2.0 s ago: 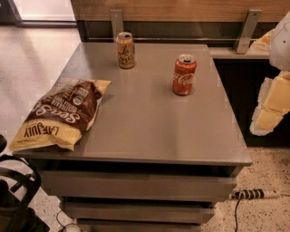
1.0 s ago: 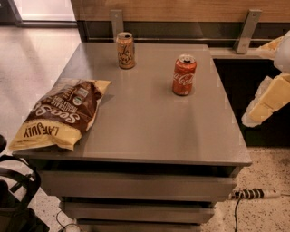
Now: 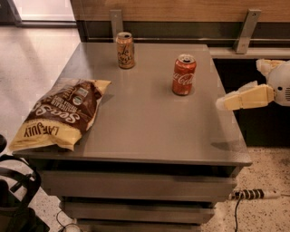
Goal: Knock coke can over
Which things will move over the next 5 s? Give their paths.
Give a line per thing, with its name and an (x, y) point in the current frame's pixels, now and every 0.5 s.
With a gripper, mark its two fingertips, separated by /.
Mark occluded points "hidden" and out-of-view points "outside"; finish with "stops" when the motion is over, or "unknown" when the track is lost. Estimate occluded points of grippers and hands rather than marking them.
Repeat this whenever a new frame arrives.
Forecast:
robot gripper: (219, 105)/(258, 64) (213, 89)/(258, 58) (212, 89)/(257, 58) (198, 86)/(242, 55) (189, 84)/(232, 54) (183, 84)/(225, 55) (180, 84)/(220, 57) (169, 84)/(204, 59) (167, 84)/(200, 61) (169, 81)/(195, 62) (170, 77)/(190, 63)

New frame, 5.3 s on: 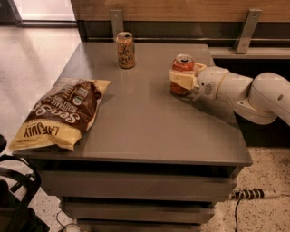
red Coca-Cola can: (182, 75) (186, 71) (195, 64) (202, 61) (202, 61) (199, 65) (194, 70) (189, 74) (185, 77) (183, 77) (180, 79)
robot gripper: (171, 74)/(187, 64) (175, 71)/(191, 60) (183, 66)/(198, 53) (189, 63)/(203, 51) (189, 65)/(202, 53) (186, 70)/(198, 57) (181, 77)/(191, 63) (177, 81)/(185, 69) (173, 85)/(181, 72) (171, 85)/(179, 73) (169, 87)/(176, 75)

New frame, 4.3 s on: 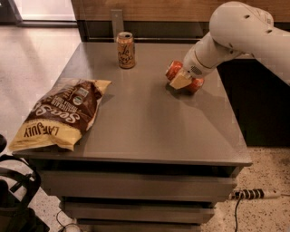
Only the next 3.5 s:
red Coca-Cola can: (184, 77) (181, 78) (178, 79) (175, 79) (172, 79) (172, 79) (171, 80) (170, 82)
robot gripper: (172, 85)/(180, 72) (169, 86)/(177, 74) (167, 87)/(174, 75) (164, 88)/(171, 76) (162, 89)/(168, 76) (162, 89)/(168, 76) (161, 90)/(168, 76) (159, 97)/(169, 72)

